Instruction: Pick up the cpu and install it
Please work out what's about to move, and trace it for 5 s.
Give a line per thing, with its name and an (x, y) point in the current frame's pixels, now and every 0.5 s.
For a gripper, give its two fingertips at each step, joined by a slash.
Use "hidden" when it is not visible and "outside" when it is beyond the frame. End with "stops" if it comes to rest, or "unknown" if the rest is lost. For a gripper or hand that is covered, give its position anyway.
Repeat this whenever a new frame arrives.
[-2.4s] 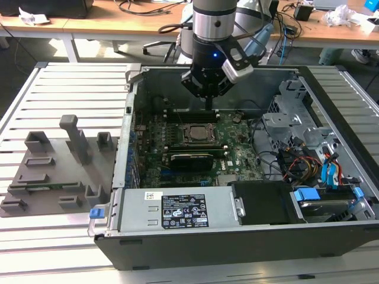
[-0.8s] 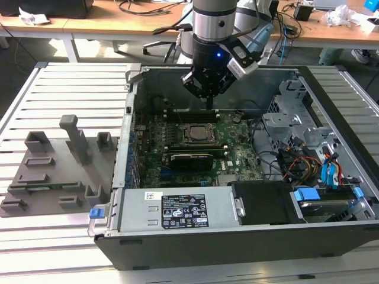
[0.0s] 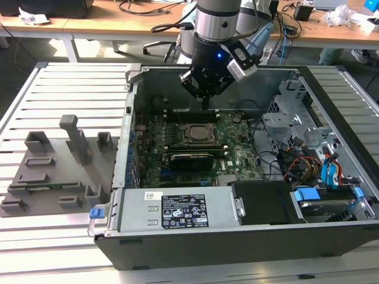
gripper: (204, 109)/(203, 109) (202, 109)/(201, 109) (199, 109)/(199, 109) (191, 109)/(191, 109) (188, 109)/(188, 109) (187, 109)/(187, 110) (186, 110)/(186, 110) (184, 109)/(183, 109) (178, 108)/(178, 108) (172, 107)/(172, 107) (170, 105)/(170, 106)

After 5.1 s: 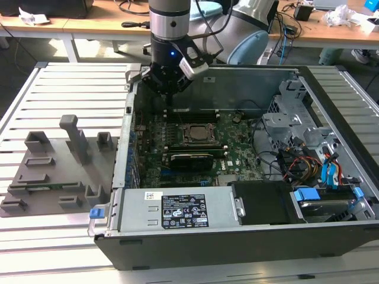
thin metal CPU socket lever: (178, 115) (179, 115) (180, 115) (181, 114) (182, 114) (184, 114) (184, 114) (188, 116) (195, 118) stops
gripper: (169, 105)/(168, 105) (168, 107)/(168, 107) (172, 108)/(172, 108) (175, 108)/(175, 108) (178, 108)/(177, 108) (180, 108)/(180, 108) (181, 108)/(181, 108) (182, 108)/(181, 108) (183, 108)/(183, 108) (185, 108)/(185, 108) (186, 109)/(186, 109)

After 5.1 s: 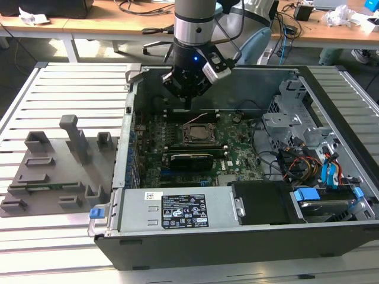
gripper: (187, 109)/(187, 109) (187, 109)/(187, 109) (187, 109)/(187, 109) (184, 110)/(184, 110) (184, 111)/(184, 111) (184, 112)/(184, 112) (184, 112)/(184, 112) (186, 113)/(186, 113) (190, 116)/(190, 116) (191, 118)/(190, 118) (192, 119)/(192, 119)

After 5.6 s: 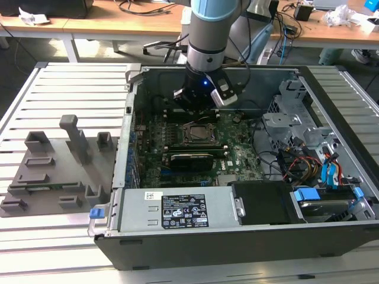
gripper: (195, 120)/(195, 120) (197, 121)/(197, 121) (199, 121)/(199, 121) (202, 122)/(201, 123) (203, 124)/(203, 124) (203, 124)/(203, 124) (203, 123)/(203, 123) (204, 124)/(203, 124) stops

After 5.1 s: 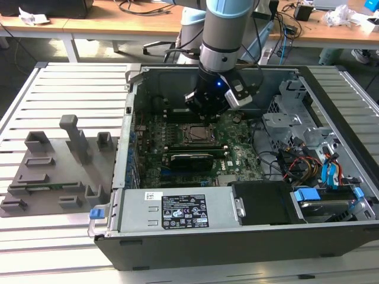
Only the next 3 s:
gripper: (206, 126)/(205, 126) (206, 129)/(206, 129) (207, 126)/(207, 126) (209, 119)/(208, 119) (210, 111)/(210, 111) stops

